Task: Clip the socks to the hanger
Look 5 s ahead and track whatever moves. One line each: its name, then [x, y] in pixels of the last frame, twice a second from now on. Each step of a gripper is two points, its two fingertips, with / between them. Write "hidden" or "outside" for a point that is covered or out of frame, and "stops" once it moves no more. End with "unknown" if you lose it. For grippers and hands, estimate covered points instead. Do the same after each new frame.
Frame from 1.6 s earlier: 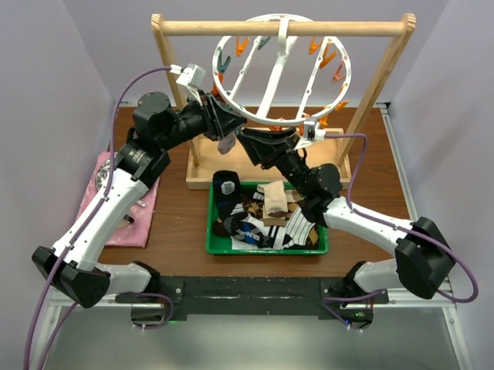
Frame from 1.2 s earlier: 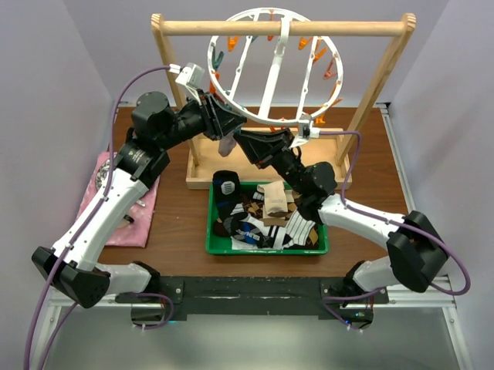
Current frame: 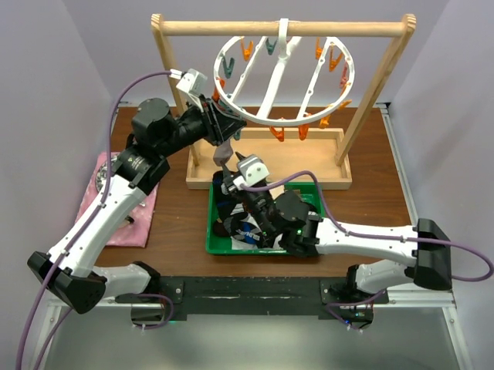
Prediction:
grey sock with rust cuff: [222, 133] [223, 132] [224, 130] [225, 131] [226, 132] [225, 131] [225, 131] [225, 131] [225, 128] [237, 140] [254, 165]
robot's left gripper: [242, 119]/[245, 121] [242, 121]/[246, 123] [243, 122]/[247, 124] [244, 121]/[247, 124] [247, 121]/[250, 123] [245, 121]/[249, 123] [246, 122]/[249, 125] [245, 122]/[249, 124] [235, 125]/[249, 133] [223, 118]/[239, 128] [233, 118]/[240, 131]
robot's right gripper: [221, 161]/[234, 153] [214, 149]/[224, 144] [214, 147]/[221, 143] [223, 143]/[230, 139] [225, 154]/[233, 150] [238, 144]/[244, 140] [238, 137]/[245, 134] [237, 135]/[242, 133] [237, 136]/[241, 134] [251, 139]/[256, 138] [280, 123]/[280, 123]

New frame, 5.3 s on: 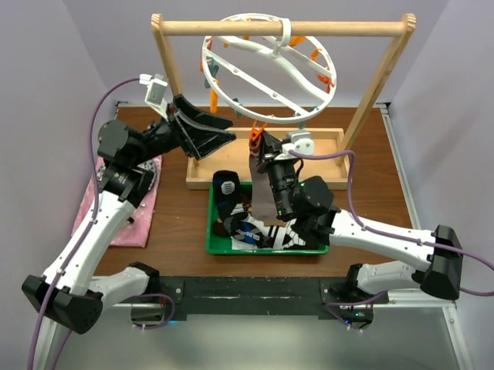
white round clip hanger: [269, 69] [285, 71] [287, 70] [286, 70] [284, 70] [284, 70] [285, 70] [284, 69] [286, 68] stops
grey sock with rust cuff: [262, 182] [231, 141] [229, 125] [225, 119] [225, 123] [234, 135] [226, 128] [234, 136] [231, 131] stops
robot's left gripper: [232, 122]/[235, 133] [221, 122]/[225, 134] [221, 117]/[226, 128] [223, 120]/[229, 128] [245, 133]/[250, 140] [243, 117]/[253, 125] [241, 113]/[254, 123] [249, 115]/[261, 124] [252, 117]/[258, 121] [250, 118]/[254, 120] [247, 115]/[252, 117]
robot's right gripper: [261, 130]/[261, 130] [229, 127]/[229, 127] [224, 149]/[249, 137] [245, 165]/[270, 151] [266, 160]/[290, 147] [269, 156]/[293, 143] [273, 147]/[298, 134] [272, 147]/[297, 134] [272, 147]/[296, 135] [270, 150]/[293, 139] [265, 162]/[280, 153]

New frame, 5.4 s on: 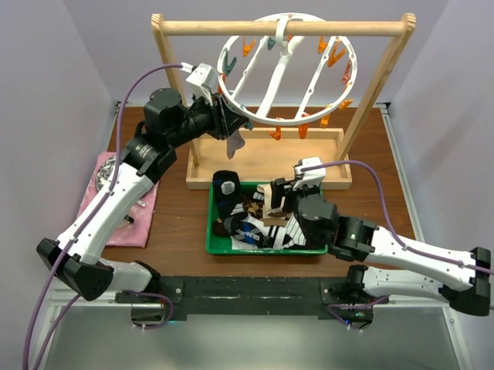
cream and brown striped sock: [275, 202] [275, 202] [275, 202] [275, 202] [274, 201] [273, 202] [270, 204] [272, 205] [289, 211] [297, 212] [296, 210]
robot's right gripper: [273, 181]/[295, 177] [285, 196]/[310, 199] [267, 193]/[286, 194] [257, 176]/[275, 173] [255, 192]/[269, 184] [264, 188]/[264, 188] [269, 173]/[269, 173] [291, 197]/[291, 197] [294, 195]/[308, 192] [262, 179]/[275, 170] [258, 179]/[267, 172]

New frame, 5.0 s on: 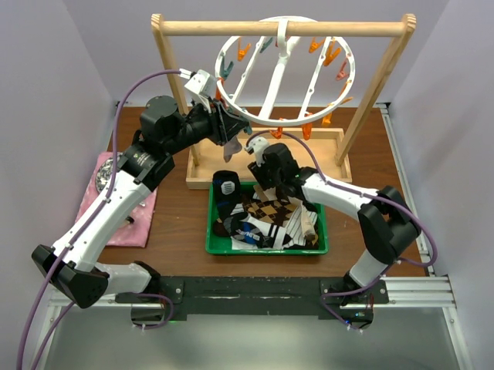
cream and brown striped sock: [296, 210] [296, 210] [296, 209] [295, 209] [288, 211] [282, 213] [277, 220] [273, 227] [268, 231] [268, 232] [265, 213]
robot's right gripper: [259, 179]/[268, 171] [260, 183]/[267, 177] [263, 184]/[267, 180] [270, 181]/[270, 181] [257, 196]/[257, 196] [241, 228]/[241, 228] [244, 234]/[249, 223] [245, 242]/[250, 223] [243, 245]/[243, 231] [238, 235]/[238, 235] [255, 179]/[255, 179]

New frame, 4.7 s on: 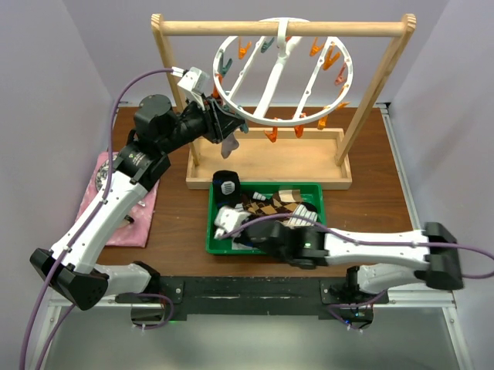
cream and brown striped sock: [270, 231] [261, 198] [257, 182] [256, 171] [254, 168] [250, 166] [251, 165] [250, 164] [248, 160] [246, 156] [244, 152]
robot's left gripper: [239, 117]/[243, 119] [240, 117]/[245, 119] [244, 117]/[249, 119] [247, 118]/[252, 120] [248, 118]/[253, 120] [249, 119]/[254, 121] [247, 118]/[255, 121] [238, 115]/[261, 123] [229, 112]/[253, 119] [208, 104]/[235, 115] [216, 106]/[239, 119]
robot's right gripper: [240, 214]/[240, 214] [259, 164]/[259, 164] [265, 141]/[265, 141] [255, 143]/[255, 143] [252, 141]/[252, 141] [250, 136]/[250, 136] [248, 137]/[248, 137] [248, 138]/[248, 138] [227, 148]/[258, 131] [296, 133]/[330, 123] [283, 149]/[313, 141]

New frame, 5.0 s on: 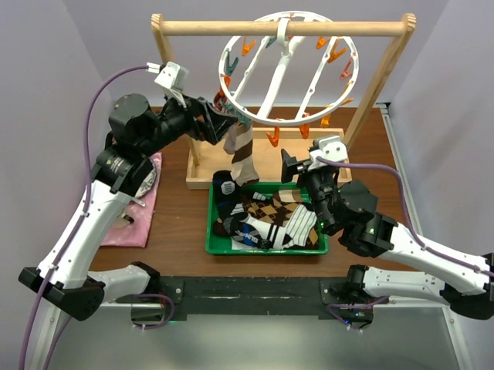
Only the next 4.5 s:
robot's left gripper: [213, 105]/[237, 117] [269, 152]/[271, 172] [242, 120]/[262, 134] [224, 107]/[249, 118] [218, 108]/[243, 119] [218, 108]/[242, 119] [217, 111]/[241, 122] [217, 109]/[241, 120] stops
robot's right gripper: [283, 148]/[313, 140] [292, 146]/[317, 140] [302, 148]/[323, 144] [284, 156]/[308, 150] [286, 143]/[308, 139] [285, 141]/[288, 140] [276, 145]/[299, 135] [284, 144]/[304, 135] [290, 134]/[309, 126] [292, 128]/[296, 126]

